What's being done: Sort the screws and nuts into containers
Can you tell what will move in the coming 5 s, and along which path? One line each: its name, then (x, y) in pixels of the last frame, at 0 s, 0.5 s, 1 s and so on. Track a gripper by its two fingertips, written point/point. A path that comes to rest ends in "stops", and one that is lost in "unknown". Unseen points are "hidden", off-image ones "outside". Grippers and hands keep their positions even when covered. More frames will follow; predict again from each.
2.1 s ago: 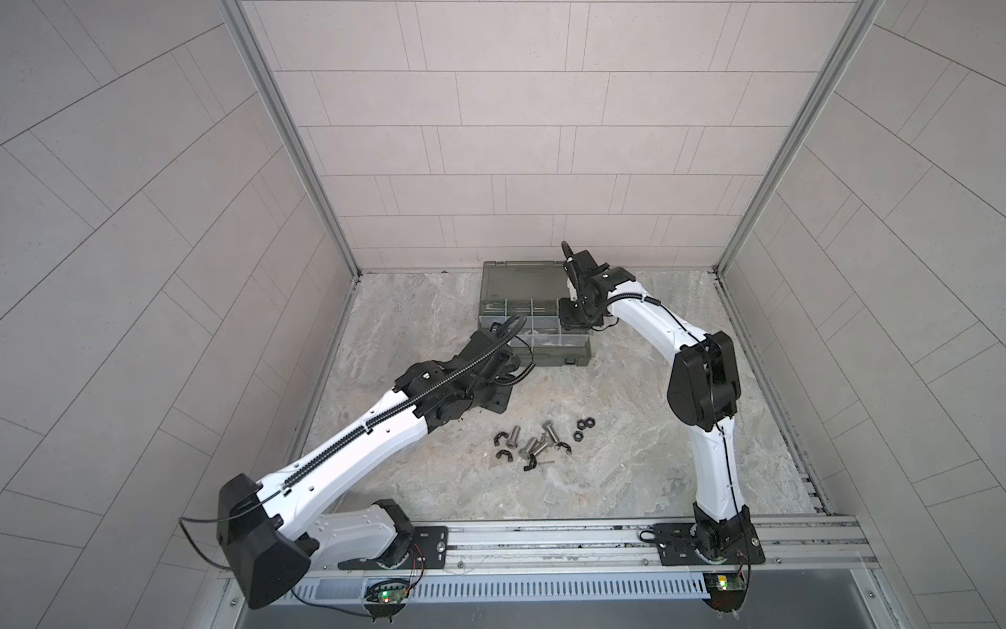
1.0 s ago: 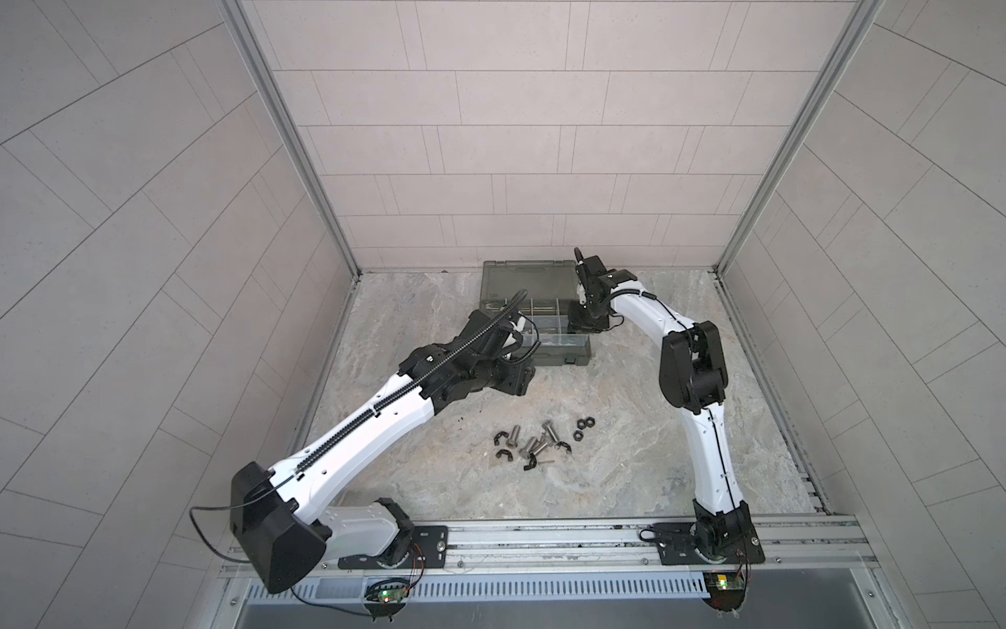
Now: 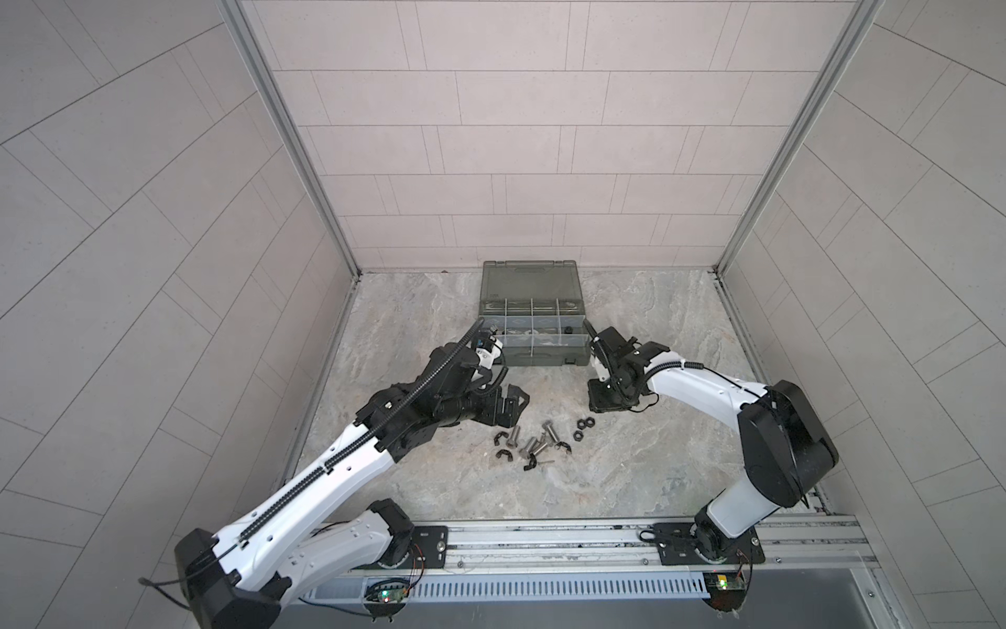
black hex nut: (589, 421) (589, 421) hidden hidden hidden hidden hidden hidden (575, 330) stops
left gripper: (528, 398)/(520, 407) (521, 405)/(513, 416) (519, 406)/(512, 417) (519, 406)/(512, 417) (514, 409)/(508, 420) (516, 407)/(509, 418) (523, 395)/(517, 405) (525, 381)/(518, 392) (520, 387)/(514, 397) (512, 401)/(506, 410) (506, 411)/(501, 420)
right gripper: (589, 406)/(597, 412) (587, 418)/(595, 423) (585, 420)/(592, 425) (583, 420)/(589, 425) (583, 421)/(589, 425) (575, 393)/(582, 398) (569, 346)/(575, 350) (572, 325)/(580, 330) (577, 339)/(584, 346) (580, 389)/(588, 396) (579, 420)/(586, 426)

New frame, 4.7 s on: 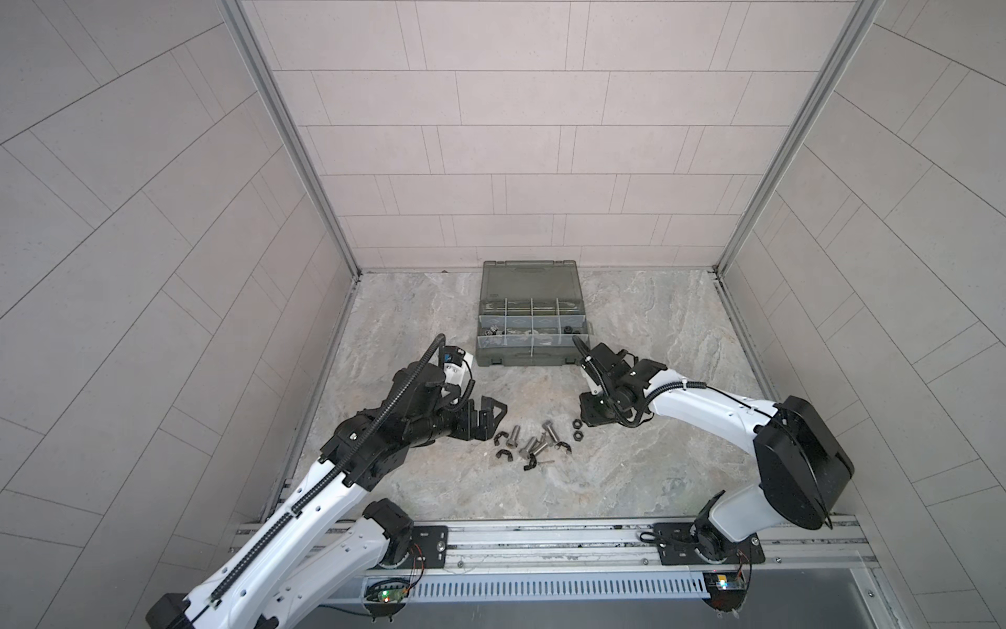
black hex nut: (577, 423) hidden hidden hidden hidden hidden hidden (569, 332) stops
left gripper: (508, 409)/(501, 417) (506, 413)/(500, 422) (503, 417)/(499, 427) (504, 417)/(498, 427) (510, 407)/(504, 416) (519, 390)/(512, 399) (525, 385)/(519, 395) (524, 389)/(517, 399) (518, 410)/(512, 418) (513, 420)/(507, 429) (512, 420)/(506, 430)
right gripper: (582, 418)/(589, 425) (577, 421)/(584, 427) (572, 424)/(579, 429) (569, 421)/(575, 426) (566, 387)/(573, 392) (564, 332)/(571, 337) (566, 327)/(572, 332) (573, 331)/(580, 337) (580, 392)/(588, 400) (575, 429)/(584, 437) (571, 438)/(579, 444)

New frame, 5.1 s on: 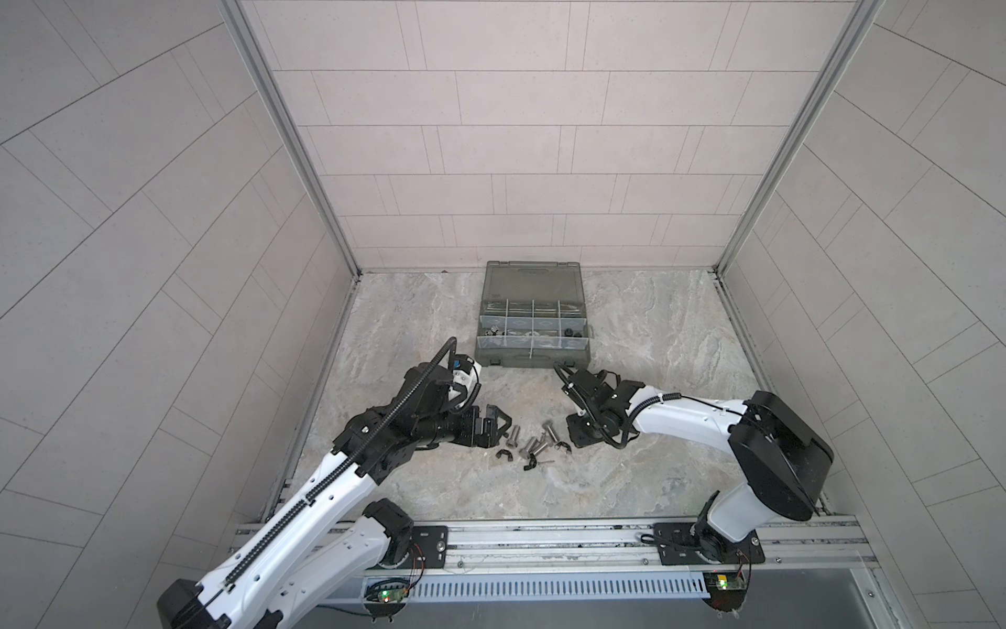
left gripper: (512, 420)/(506, 429) (511, 420)/(505, 429) (511, 420)/(505, 429) (511, 420)/(505, 429) (519, 407)/(512, 415) (531, 384)/(525, 392) (531, 366)/(525, 374) (530, 362)/(523, 370) (509, 399)/(505, 407) (501, 407)/(497, 415) (500, 409)/(495, 417)
right gripper: (571, 439)/(578, 445) (567, 436)/(574, 442) (567, 432)/(574, 438) (567, 429)/(574, 434) (567, 359)/(574, 363) (566, 332)/(572, 335) (566, 324)/(574, 329) (572, 352)/(580, 360) (561, 415)/(569, 423) (548, 428)/(557, 436) (544, 430)/(552, 435)

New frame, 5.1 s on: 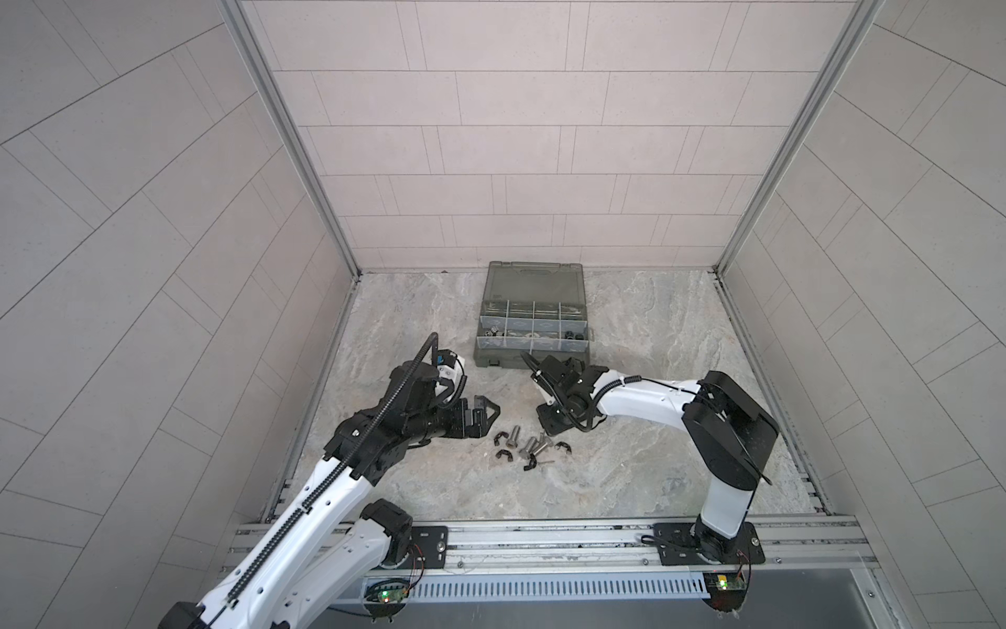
left gripper: (500, 409)/(495, 417) (503, 401)/(498, 409) (506, 395)/(501, 403) (509, 390)/(505, 399) (511, 389)/(505, 398) (502, 404)/(497, 412) (492, 414)/(488, 421) (488, 413)/(484, 421) (486, 410)/(481, 419) (483, 406)/(478, 415) (483, 403)/(478, 412)
right gripper: (544, 429)/(552, 434) (544, 418)/(550, 423) (550, 351)/(556, 355) (545, 329)/(552, 332) (547, 331)/(554, 336) (546, 391)/(554, 398) (527, 428)/(536, 436) (517, 433)/(527, 440) (511, 433)/(521, 438) stops

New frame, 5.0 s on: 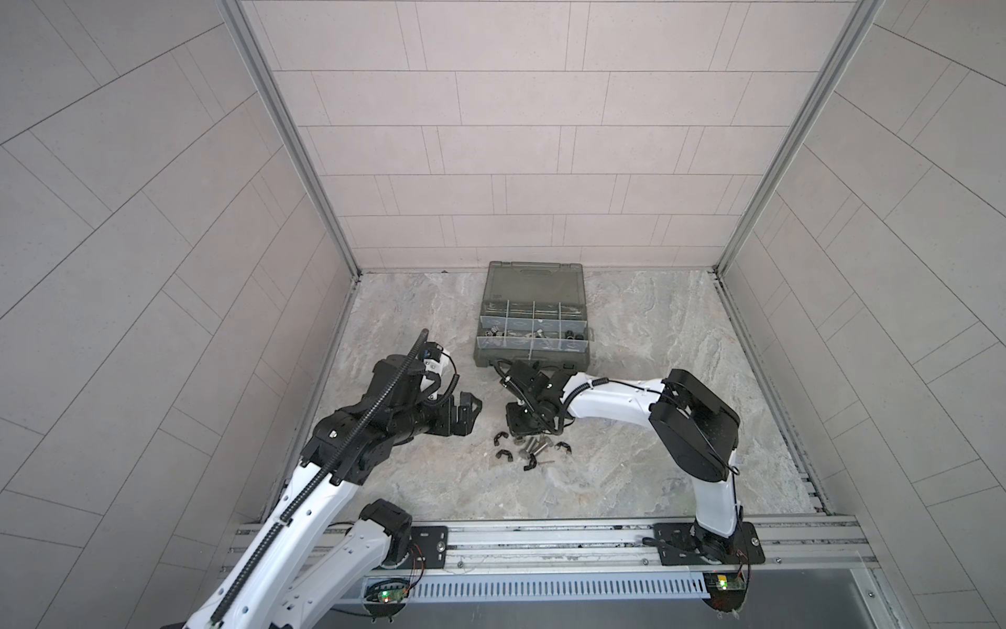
silver hex bolt: (517, 434) (538, 382) (545, 327) (540, 331) stops
left gripper: (483, 403)/(478, 412) (489, 388)/(484, 398) (500, 366)/(495, 376) (496, 359)/(491, 367) (498, 369)/(493, 377) (489, 390)/(484, 398) (485, 398)/(480, 406) stops
right gripper: (512, 431)/(520, 434) (533, 379)/(541, 382) (542, 324)/(549, 329) (537, 321)/(544, 327) (543, 325)/(551, 331) (552, 418)/(561, 426) (546, 448)/(556, 457) (537, 449)/(546, 457) (532, 450)/(540, 456) (531, 448)/(539, 453) (534, 442)/(541, 447)

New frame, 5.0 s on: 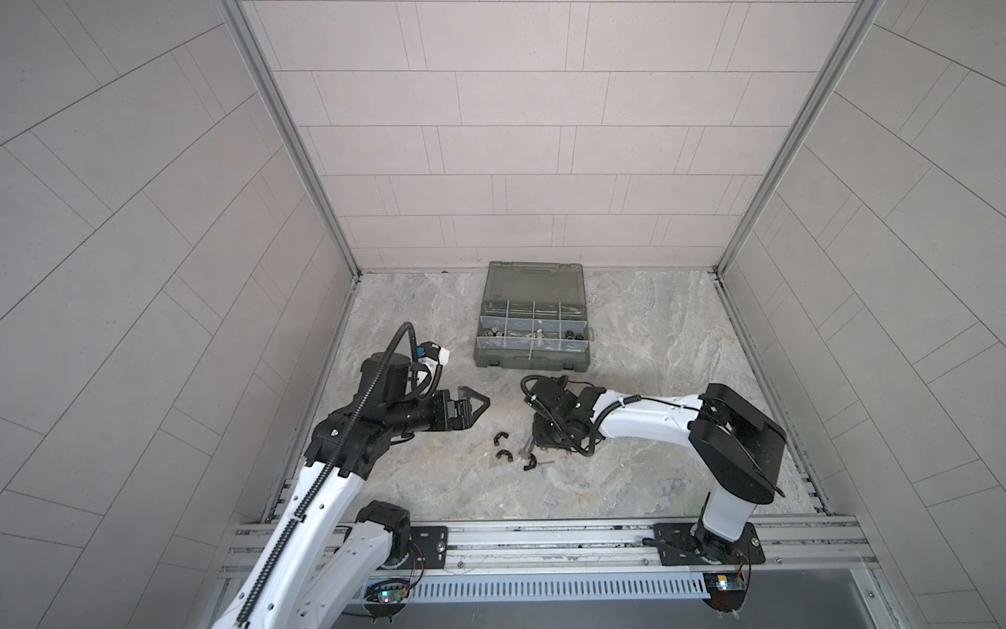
left gripper: (490, 399)/(486, 407) (490, 399)/(486, 407) (495, 373)/(490, 380) (501, 351)/(496, 360) (506, 344)/(500, 354) (497, 360)/(492, 369) (485, 391)/(480, 399) (478, 411)/(473, 419) stops
right gripper: (534, 442)/(541, 447) (545, 434)/(552, 439) (549, 368)/(555, 372) (549, 327)/(555, 332) (551, 327)/(558, 331) (550, 348)/(557, 354) (528, 426)/(536, 434) (521, 441)/(530, 448) (522, 448)/(531, 454) (521, 452)/(529, 456) (525, 442)/(532, 446)

